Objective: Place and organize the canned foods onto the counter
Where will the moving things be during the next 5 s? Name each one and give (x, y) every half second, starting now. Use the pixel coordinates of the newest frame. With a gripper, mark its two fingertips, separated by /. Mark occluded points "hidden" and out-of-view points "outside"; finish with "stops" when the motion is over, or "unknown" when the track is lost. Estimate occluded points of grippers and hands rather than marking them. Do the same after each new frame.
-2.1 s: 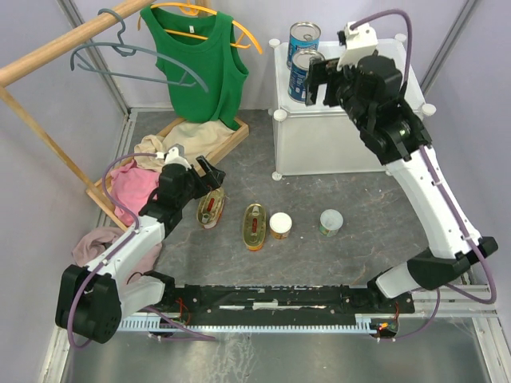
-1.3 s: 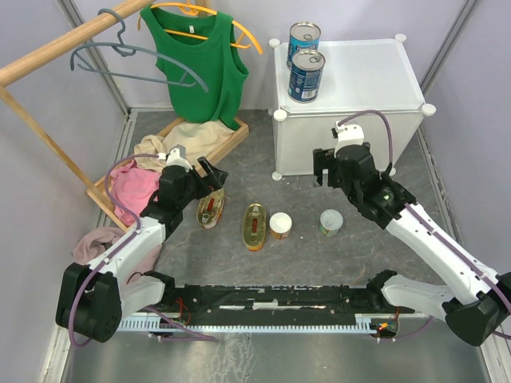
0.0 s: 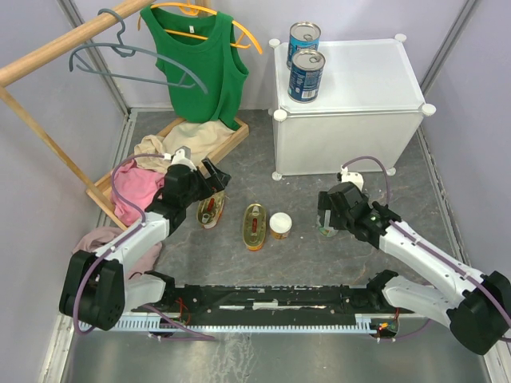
small green can with pale lid: (331, 223) (331, 223) (331, 223) (331, 223) (331, 221) (330, 212) (330, 203) hidden hidden hidden hidden
robot's left gripper: (210, 185)/(229, 177) (210, 184)/(230, 175) (211, 183)/(230, 174) (215, 182)/(233, 173) (216, 182)/(234, 174) (219, 183)/(237, 174) (220, 181)/(238, 172) stops
robot's right gripper: (319, 218)/(346, 219) (318, 222)/(344, 223) (317, 222)/(343, 222) (320, 221)/(340, 222) (320, 221)/(341, 221) (320, 212)/(341, 211) (319, 191)/(341, 189) (320, 162)/(345, 159) (330, 126)/(356, 125) (336, 102)/(363, 101) (338, 86)/(363, 87)

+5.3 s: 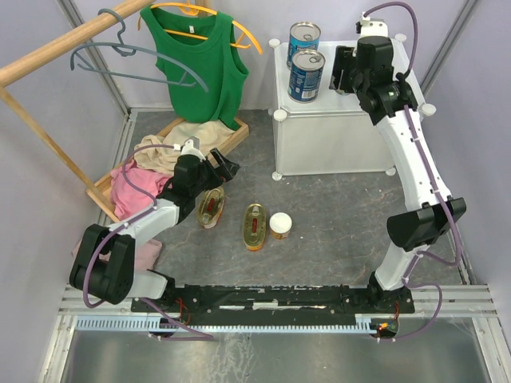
robot's right gripper: (336, 76)/(360, 77) (334, 75)/(357, 77) (335, 72)/(358, 74) (333, 70)/(356, 73) (329, 76)/(357, 79) (331, 82)/(359, 85) (335, 86)/(363, 89) (346, 85)/(353, 86) (346, 84)/(351, 84) (347, 89)/(350, 90) (351, 84)/(353, 84)

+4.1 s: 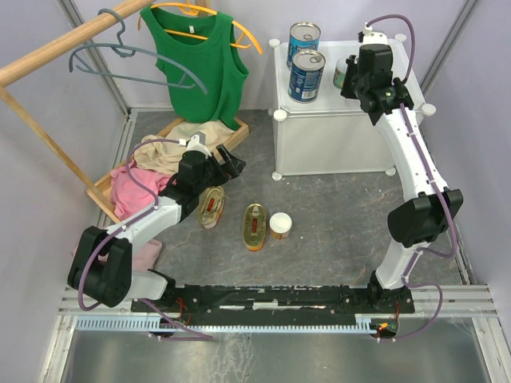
small green can with pale lid: (344, 74) (344, 72) (343, 71) (342, 65) (340, 60) (339, 55) (337, 51) stops
robot's right gripper: (346, 84)/(350, 85) (348, 90)/(350, 90) (351, 82)/(353, 82) (347, 79)/(349, 79) (345, 73)/(347, 73) (343, 70)/(345, 70) (341, 68)/(343, 68) (341, 68)/(344, 68) (341, 74)/(358, 76) (322, 124)/(345, 123) (313, 178)/(335, 174)

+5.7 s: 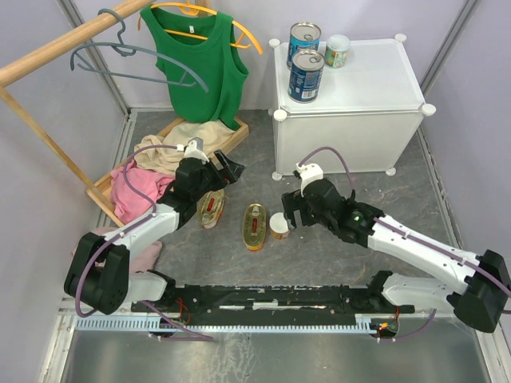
robot's left gripper: (225, 174)/(243, 167) (225, 176)/(244, 168) (226, 176)/(244, 168) (226, 177)/(244, 169) (226, 177)/(244, 169) (226, 177)/(244, 170) (226, 179)/(244, 171) (224, 180)/(242, 172) (229, 172)/(249, 164) (234, 176)/(254, 169) (238, 180)/(258, 174)
robot's right gripper: (285, 215)/(310, 205) (273, 226)/(297, 214) (271, 229)/(294, 217) (269, 230)/(292, 219) (270, 232)/(291, 221) (272, 232)/(289, 222) (275, 232)/(293, 223) (278, 230)/(295, 219) (268, 223)/(285, 212) (271, 223)/(288, 212) (274, 221)/(292, 211)

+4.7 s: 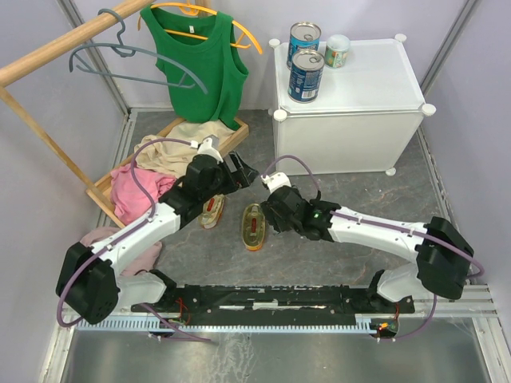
robot's right gripper: (272, 222)/(290, 211) (277, 221)/(295, 211) (284, 221)/(303, 211) (291, 220)/(310, 210) (297, 205)/(319, 196) (311, 160)/(337, 152) (330, 116)/(356, 112) (339, 88)/(364, 87) (338, 75)/(363, 75) (336, 76)/(360, 76) (334, 79)/(357, 79)

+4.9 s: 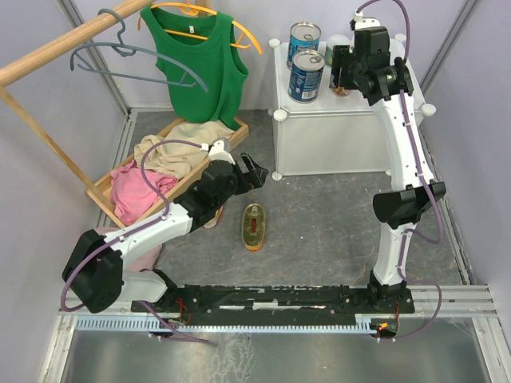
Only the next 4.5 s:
robot's left gripper: (245, 177)/(267, 171) (245, 177)/(267, 171) (245, 178)/(267, 172) (246, 179)/(268, 173) (245, 179)/(267, 173) (245, 177)/(267, 171) (244, 176)/(266, 170) (240, 174)/(262, 168) (230, 179)/(252, 173) (220, 181)/(242, 173)
robot's right gripper: (335, 79)/(358, 79) (334, 79)/(357, 78) (332, 77)/(354, 77) (332, 75)/(354, 75) (329, 77)/(355, 77) (328, 83)/(355, 83) (332, 81)/(360, 82) (334, 87)/(363, 88) (312, 119)/(342, 115) (278, 190)/(302, 182)

